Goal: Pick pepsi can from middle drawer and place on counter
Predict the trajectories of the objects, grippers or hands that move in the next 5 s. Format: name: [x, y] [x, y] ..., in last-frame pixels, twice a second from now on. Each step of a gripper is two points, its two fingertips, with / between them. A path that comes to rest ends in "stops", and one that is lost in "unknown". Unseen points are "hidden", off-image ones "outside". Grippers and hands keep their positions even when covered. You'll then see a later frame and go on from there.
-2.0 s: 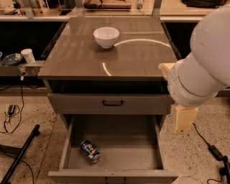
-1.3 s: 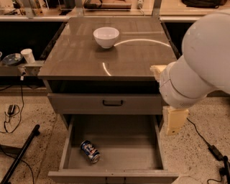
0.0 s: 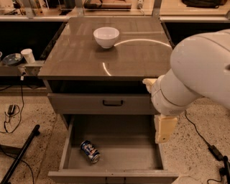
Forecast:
robot gripper: [161, 142]/[144, 81] [158, 145]/[142, 86] [154, 148]/[140, 90] [151, 150]/[138, 94] [149, 150]/[135, 96] [145, 151]/[132, 98] [141, 154]/[126, 102] [136, 155]/[121, 105] [131, 156]/[116, 107] [130, 157]/[116, 108] [129, 160]/[115, 112]

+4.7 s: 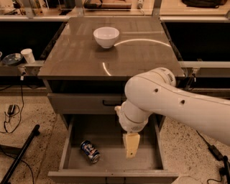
robot gripper: [130, 157]/[115, 109] [129, 161]/[115, 113] [128, 163]/[115, 117] [127, 165]/[115, 120] [126, 167]/[114, 123] [126, 168]/[115, 125] [125, 169]/[115, 126] [124, 167]/[112, 126] [122, 164]/[111, 125] [121, 159]/[110, 123] [119, 158]/[109, 123]

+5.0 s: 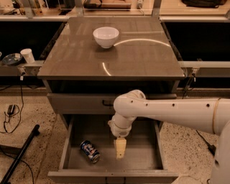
robot gripper: [119, 158]/[109, 123] [118, 158]/[108, 122] [118, 159]/[109, 123] [116, 159]/[113, 123] [115, 160]/[115, 124] stops

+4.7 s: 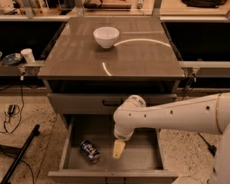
robot gripper: [116, 158]/[117, 123] [114, 160]/[115, 124] [110, 161]/[111, 125] [105, 162]/[105, 126] [100, 161]/[100, 126] [96, 161]/[96, 125] [94, 161]/[93, 125] [93, 161]/[92, 126] [91, 163]/[91, 128] [90, 164]/[91, 130] [88, 166]/[90, 133]

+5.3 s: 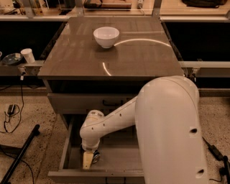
blue pepsi can: [90, 152] [90, 152] [90, 152] [90, 152] [90, 153] [90, 154] [90, 154] [92, 153] [96, 152] [102, 151] [106, 150]
robot gripper: [86, 169]/[89, 137] [84, 165]/[89, 135] [84, 166]/[90, 136] [84, 168]/[91, 139] [85, 166]/[91, 141] [86, 163]/[91, 144] [87, 160]/[90, 147] [89, 158]/[93, 147] [92, 157]/[96, 147] [99, 156]/[103, 145] [102, 155]/[107, 145]

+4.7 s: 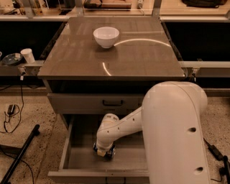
blue pepsi can: [104, 150] [107, 150] [108, 149] [109, 148] [107, 144] [107, 140] [106, 135] [107, 135] [108, 133] [108, 130] [108, 128]
robot gripper: [101, 156]/[105, 145] [103, 155]/[108, 145] [104, 155]/[110, 144] [104, 154]/[111, 143] [103, 150]/[110, 139] [102, 146]/[109, 135] [102, 142]/[109, 130] [102, 142]/[109, 130] [103, 140]/[109, 126] [104, 137]/[110, 122] [104, 135]/[110, 120]

